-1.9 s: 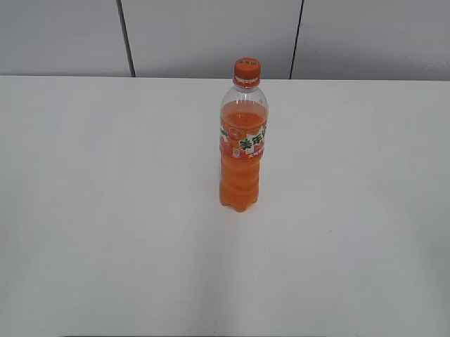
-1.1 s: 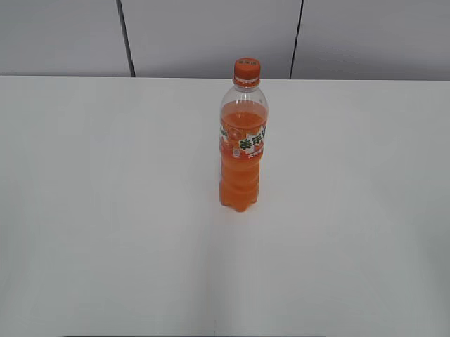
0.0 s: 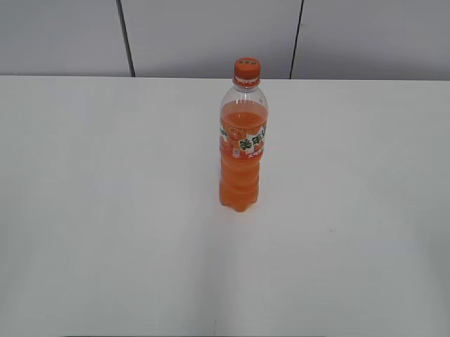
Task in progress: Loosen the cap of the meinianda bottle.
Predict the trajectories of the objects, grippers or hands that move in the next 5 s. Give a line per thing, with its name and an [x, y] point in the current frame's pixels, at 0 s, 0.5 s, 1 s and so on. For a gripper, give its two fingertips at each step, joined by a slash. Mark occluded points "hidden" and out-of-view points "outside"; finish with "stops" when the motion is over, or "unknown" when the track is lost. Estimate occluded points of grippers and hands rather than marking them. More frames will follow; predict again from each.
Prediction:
robot's left gripper: outside outside outside outside outside outside outside [9, 17]/[33, 23] [123, 88]/[133, 100] [163, 142]/[170, 166] [198, 149]/[209, 173]

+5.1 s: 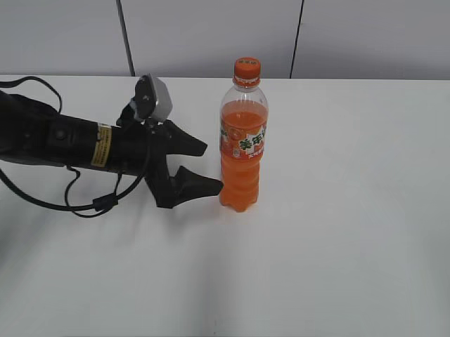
robot's left gripper: [205, 147]/[217, 172] [234, 146]/[246, 170] [240, 150]/[252, 171] [241, 151]/[250, 168] stops
robot's right gripper: outside outside outside outside outside outside outside outside outside [376, 22]/[404, 22] [305, 32]/[332, 26]

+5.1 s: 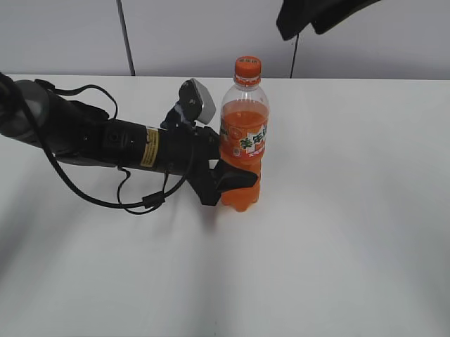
orange bottle cap: [247, 67] [247, 67] [247, 67] [247, 67] [247, 67] [248, 68] [248, 69] [248, 69] [251, 68] [257, 67] [257, 67]
robot's right gripper: [295, 37]/[322, 30] [269, 29]/[296, 22] [262, 49]/[287, 40] [250, 64]/[274, 55] [245, 77]/[269, 68] [243, 80]/[266, 71] [249, 82]/[264, 72] [263, 84]/[260, 66] [268, 80]/[256, 63] [272, 77]/[258, 60] [277, 76]/[261, 61]

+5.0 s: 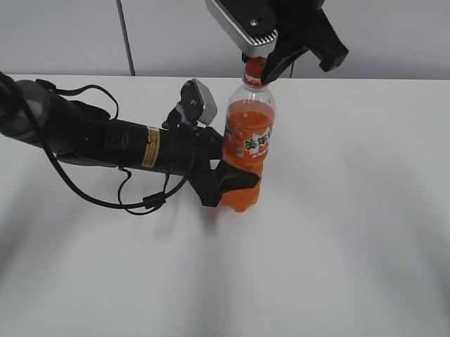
orange bottle cap: [257, 67] [257, 67] [253, 63] [253, 53] [260, 41] [283, 36] [364, 21] [413, 62] [413, 141] [407, 179] [402, 182]
robot's right gripper: [277, 77]/[260, 61] [276, 76]/[258, 62] [264, 73]/[243, 59] [271, 69]/[251, 55] [268, 53]/[276, 37] [268, 45]/[289, 40] [362, 25]/[382, 23] outside [411, 146]/[429, 146] [401, 189]/[418, 188] [397, 184]/[414, 183]

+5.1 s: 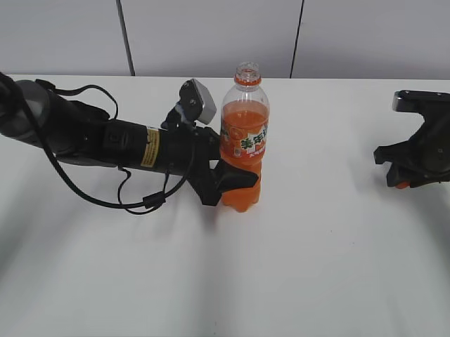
orange bottle cap: [401, 181] [398, 185] [386, 186] [381, 183] stops
robot's right gripper: [396, 185]/[413, 184] [393, 189]/[415, 188] [388, 190]/[420, 188] [381, 184]/[413, 185] [377, 189]/[409, 190] [378, 189]/[409, 190] [367, 194]/[395, 187] [375, 179]/[404, 172] [411, 180]/[444, 171] outside outside

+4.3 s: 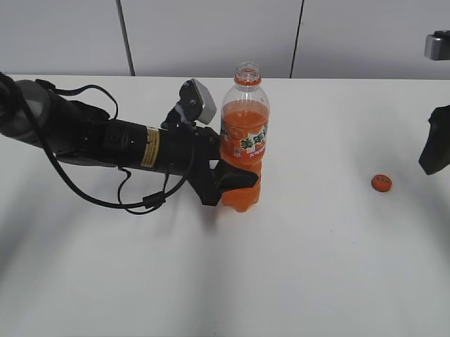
robot's left gripper: [242, 151]/[251, 167] [242, 151]/[251, 167] [242, 151]/[251, 167] [235, 154]/[243, 181] [181, 115]/[188, 140] [37, 8]/[72, 29] outside/[40, 121] outside outside outside outside
robot's right gripper: [437, 175]/outside outside outside outside outside outside outside stops

